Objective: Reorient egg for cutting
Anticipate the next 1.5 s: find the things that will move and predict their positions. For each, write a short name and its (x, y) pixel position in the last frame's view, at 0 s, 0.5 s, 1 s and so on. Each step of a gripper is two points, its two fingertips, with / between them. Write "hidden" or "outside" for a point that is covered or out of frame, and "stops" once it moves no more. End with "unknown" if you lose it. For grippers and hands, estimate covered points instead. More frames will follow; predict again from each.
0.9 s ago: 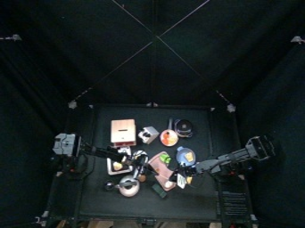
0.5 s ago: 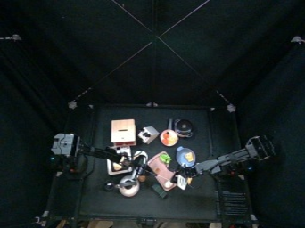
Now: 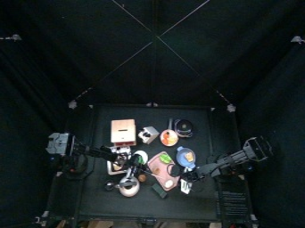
right gripper: (178, 182)/(178, 179) (175, 185)/(175, 179) (174, 184)/(173, 179) (172, 182)/(171, 179)

